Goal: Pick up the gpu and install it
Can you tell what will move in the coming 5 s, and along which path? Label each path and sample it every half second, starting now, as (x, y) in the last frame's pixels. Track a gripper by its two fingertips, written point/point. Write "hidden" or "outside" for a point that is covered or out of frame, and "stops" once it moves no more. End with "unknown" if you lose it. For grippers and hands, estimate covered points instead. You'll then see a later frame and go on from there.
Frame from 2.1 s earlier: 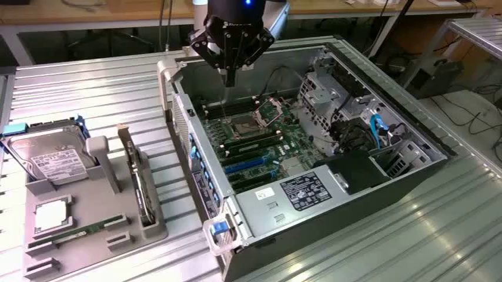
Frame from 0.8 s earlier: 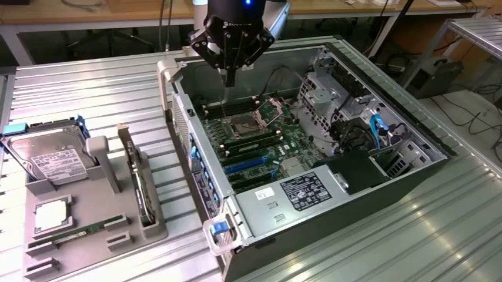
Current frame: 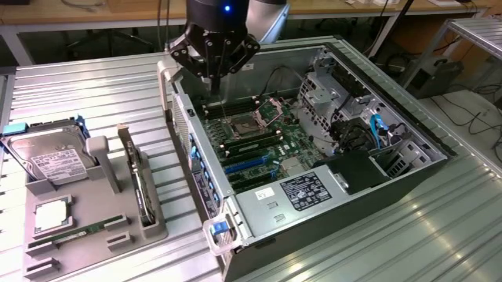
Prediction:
gripper: (260, 91)/(260, 91) (248, 94)/(248, 94) (236, 98)/(235, 98) (224, 102)/(224, 102) (213, 107)/(213, 107) (200, 113)/(200, 113) (188, 119)/(188, 119) (179, 124)/(179, 124) stops

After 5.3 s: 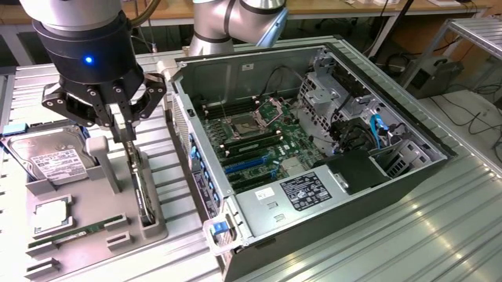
gripper: (182, 124)/(176, 124) (187, 123)/(170, 125) (186, 130)/(169, 132) (184, 137)/(167, 139) (182, 142)/(166, 143) (181, 146)/(165, 147) (181, 150)/(165, 151) (182, 154)/(166, 155) (184, 157)/(169, 158) (187, 161)/(172, 162) (189, 166)/(174, 168)

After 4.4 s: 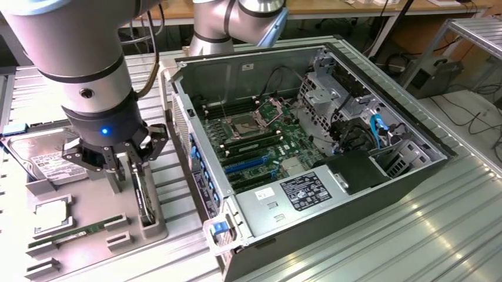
gripper: (187, 160)/(171, 161) (189, 165)/(174, 167) (189, 169)/(175, 171) (190, 170)/(175, 172) (189, 170)/(175, 172) (189, 171)/(175, 173) stops

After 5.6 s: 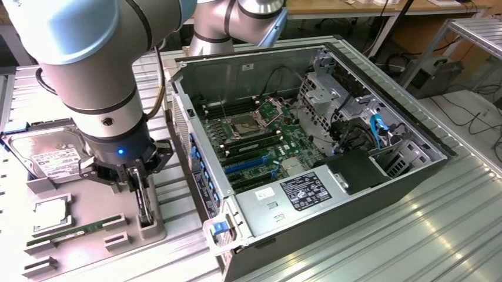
graphics card: (138, 180) (139, 179) (139, 178) (139, 175) (138, 170) (137, 164) (137, 157) (138, 149) (138, 141) (146, 131) (158, 120)
gripper: (189, 172)/(180, 174) (190, 171)/(181, 173) (190, 169)/(182, 171) (191, 167)/(182, 168) (190, 162)/(181, 164) (190, 156)/(181, 158) (190, 148)/(180, 150) (191, 139)/(181, 141) (194, 132)/(184, 134) (201, 125)/(190, 126) (212, 115)/(200, 117)

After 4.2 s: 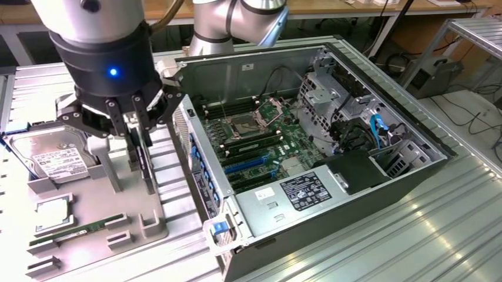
graphics card: (138, 138) (150, 127) (163, 116) (180, 111) (200, 110) (220, 109) (237, 107) (253, 106) (266, 106) (277, 106) (284, 106)
gripper: (197, 129)/(186, 131) (205, 121)/(193, 122) (217, 111)/(206, 112) (234, 99)/(222, 101) (253, 96)/(241, 97) (272, 95)/(261, 96) (285, 98)/(275, 99) (300, 99)/(291, 100) (311, 99)/(302, 100) (328, 102)/(320, 103) (334, 104)/(326, 105)

